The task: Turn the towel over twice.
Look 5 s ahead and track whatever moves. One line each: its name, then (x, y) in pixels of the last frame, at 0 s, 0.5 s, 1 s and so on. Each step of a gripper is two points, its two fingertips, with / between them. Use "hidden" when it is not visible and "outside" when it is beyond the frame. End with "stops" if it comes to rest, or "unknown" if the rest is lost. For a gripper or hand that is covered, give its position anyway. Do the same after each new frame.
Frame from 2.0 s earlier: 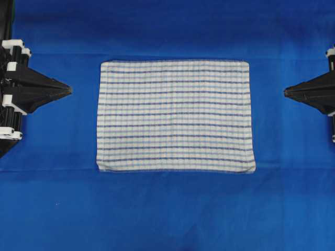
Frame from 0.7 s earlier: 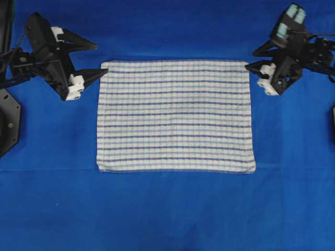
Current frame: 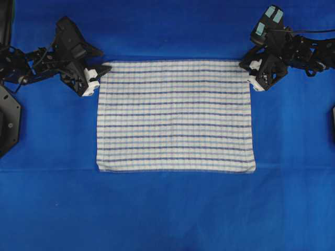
blue-striped white towel: (175, 116) (175, 114) (181, 84) (185, 18) (183, 41) (181, 64) (176, 90) (172, 107) (173, 113) stops
robot's left gripper: (104, 50)/(113, 65) (109, 58)/(111, 61) (107, 23)/(109, 27) outside outside (99, 58)/(100, 61) (99, 130)/(99, 134) (96, 157)/(95, 161) (99, 154)/(97, 167) (103, 132)/(97, 163) (68, 84)/(65, 120)
robot's right gripper: (239, 71)/(250, 54) (242, 65)/(246, 58) (254, 28)/(261, 20) outside outside (266, 71)/(270, 62) (251, 137)/(254, 129) (247, 165)/(249, 156) (247, 166)/(249, 155) (242, 150)/(245, 119) (263, 99)/(268, 64)

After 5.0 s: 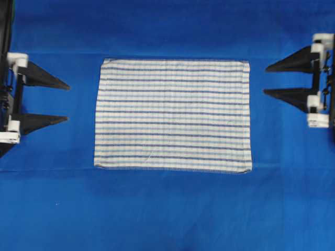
blue-striped white towel: (173, 115) (173, 115) (173, 115) (173, 115) (173, 115) (173, 115) (173, 114) (178, 81) (183, 48) (180, 20) (178, 22)
robot's left gripper: (68, 85)/(66, 120) (61, 82)/(59, 116) (71, 58)/(77, 89) (95, 43)/(105, 70) (110, 45)/(121, 68) (113, 48)/(122, 65) (115, 58)/(116, 60) (115, 45)/(116, 47) outside outside outside
robot's right gripper: (263, 100)/(267, 65) (271, 99)/(275, 66) (256, 77)/(267, 49) (247, 62)/(263, 40) (238, 71)/(253, 50) (237, 72)/(248, 56) (240, 71)/(244, 64) (247, 51)/(253, 44) outside outside outside

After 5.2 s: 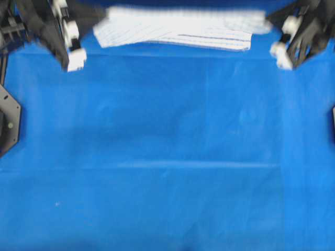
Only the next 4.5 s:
blue-striped white towel: (177, 28) (175, 73) (171, 110) (171, 113) (171, 116) stops
robot's left gripper: (105, 6)/(107, 9) (108, 101)/(108, 104) (105, 160)/(105, 163) (103, 165)/(103, 168) (104, 156)/(100, 180) (102, 134)/(98, 161) (77, 72)/(76, 104) (67, 52)/(70, 85) (45, 58)/(48, 90) unknown
robot's right gripper: (263, 22)/(271, 13) (251, 107)/(257, 99) (249, 155)/(255, 147) (246, 162)/(251, 154) (235, 171)/(251, 146) (234, 135)/(248, 104) (264, 87)/(281, 50) (276, 79)/(293, 41) (296, 75)/(311, 44) unknown

